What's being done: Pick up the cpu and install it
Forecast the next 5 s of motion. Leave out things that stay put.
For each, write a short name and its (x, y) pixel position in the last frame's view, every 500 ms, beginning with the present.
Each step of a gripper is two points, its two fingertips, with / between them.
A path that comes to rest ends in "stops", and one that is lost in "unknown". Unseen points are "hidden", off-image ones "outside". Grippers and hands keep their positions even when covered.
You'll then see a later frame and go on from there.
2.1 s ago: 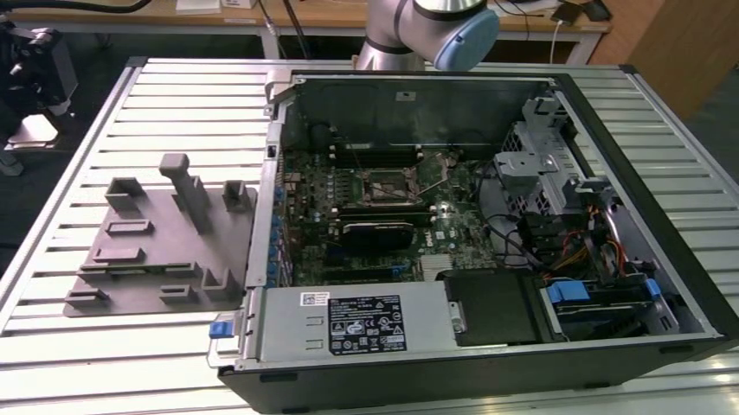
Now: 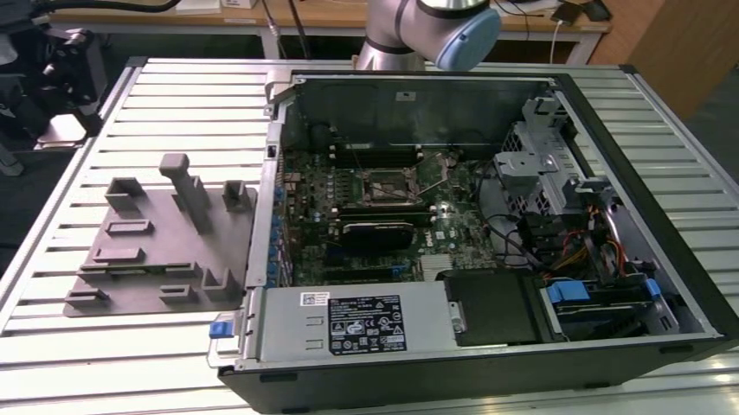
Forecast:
square silver CPU: (62, 130) (70, 130) (78, 130) (86, 130) (95, 130) (104, 130) (113, 129) (123, 129) (134, 129) (145, 129) (156, 129)
gripper: (99, 138)/(54, 139) (107, 138)/(62, 139) (114, 138)/(70, 139) (122, 138)/(77, 139) (129, 138)/(85, 139) (138, 138)/(94, 139) (147, 138)/(103, 139) (157, 138)/(113, 139) (166, 137)/(122, 138) (175, 137)/(131, 138) (188, 137)/(144, 138)

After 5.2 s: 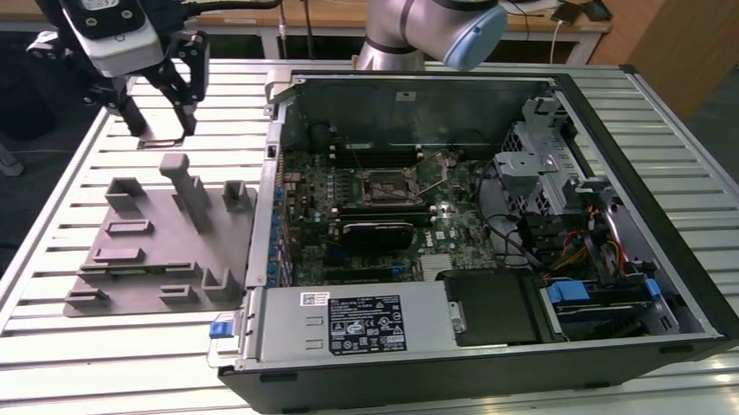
square silver CPU: (161, 129) (171, 129) (181, 129) (192, 129) (202, 128) (214, 128) (224, 128) (233, 128) (241, 128) (253, 128) (266, 128)
gripper: (192, 137)/(148, 138) (201, 137)/(158, 138) (211, 137)/(168, 138) (220, 137)/(178, 138) (231, 137)/(189, 138) (242, 137)/(199, 138) (251, 137)/(209, 138) (260, 137)/(218, 138) (268, 137)/(226, 138) (276, 137)/(235, 138) (289, 137)/(248, 138)

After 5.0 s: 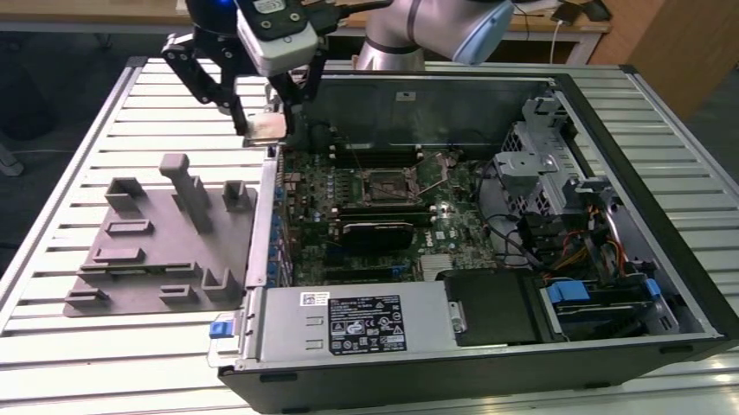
square silver CPU: (266, 128) (280, 128) (292, 128) (304, 127) (316, 127) (330, 127) (344, 127) (356, 127) (361, 128) (366, 128) (372, 129)
gripper: (289, 137)/(248, 138) (303, 137)/(261, 138) (314, 137)/(274, 138) (325, 137)/(284, 138) (337, 137)/(296, 137) (350, 137)/(310, 137) (364, 136)/(324, 137) (376, 136)/(336, 137) (386, 136)/(346, 137) (392, 136)/(353, 137) (392, 137)/(353, 138)

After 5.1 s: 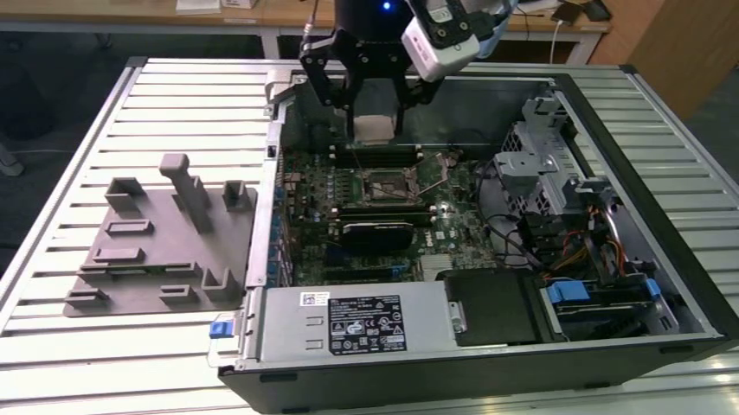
square silver CPU: (373, 129) (379, 134) (384, 139) (388, 143) (392, 149) (395, 153) (398, 158) (399, 162) (398, 165) stops
gripper: (393, 138)/(354, 139) (397, 143)/(358, 144) (401, 147)/(363, 148) (405, 151)/(368, 152) (408, 156)/(372, 157) (412, 161)/(376, 162) (414, 166)/(379, 166) (415, 169)/(380, 170) (414, 172)/(380, 173) stops

